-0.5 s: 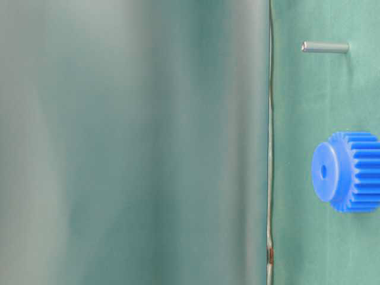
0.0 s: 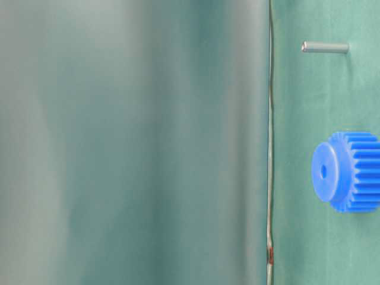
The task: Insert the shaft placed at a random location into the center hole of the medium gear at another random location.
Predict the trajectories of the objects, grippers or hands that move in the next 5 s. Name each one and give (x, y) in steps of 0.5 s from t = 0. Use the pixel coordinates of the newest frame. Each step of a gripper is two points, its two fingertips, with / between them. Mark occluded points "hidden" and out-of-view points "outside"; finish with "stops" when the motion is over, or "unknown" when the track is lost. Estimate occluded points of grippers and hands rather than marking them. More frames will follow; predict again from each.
metal shaft: (325, 47) (325, 47) (325, 47) (325, 47) (325, 47) (320, 47) (297, 51) (279, 69) (281, 124) (286, 165) (297, 168)
black gripper: outside outside outside (312, 56)/(297, 52) (310, 54)/(305, 52) (304, 54)/(301, 51) (280, 58)/(276, 54) (261, 76)/(258, 72) (261, 131)/(258, 127) (265, 172)/(262, 169) (277, 176)/(273, 173)

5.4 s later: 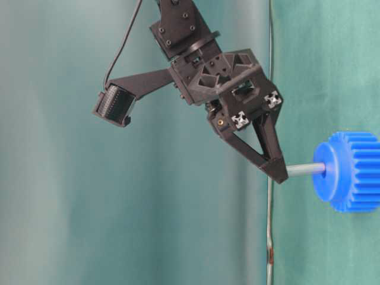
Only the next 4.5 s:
metal shaft: (302, 170) (303, 172) (302, 175) (303, 173) (305, 169) (313, 170) (332, 172) (339, 172) stops
black gripper: (283, 181)/(279, 178) (282, 182)/(278, 178) (282, 187)/(278, 183) (283, 185)/(280, 181) (286, 176)/(282, 173) (294, 178)/(291, 174) (312, 179)/(309, 176) (308, 179)/(303, 175) (289, 178)/(282, 173) (271, 178)/(261, 171)

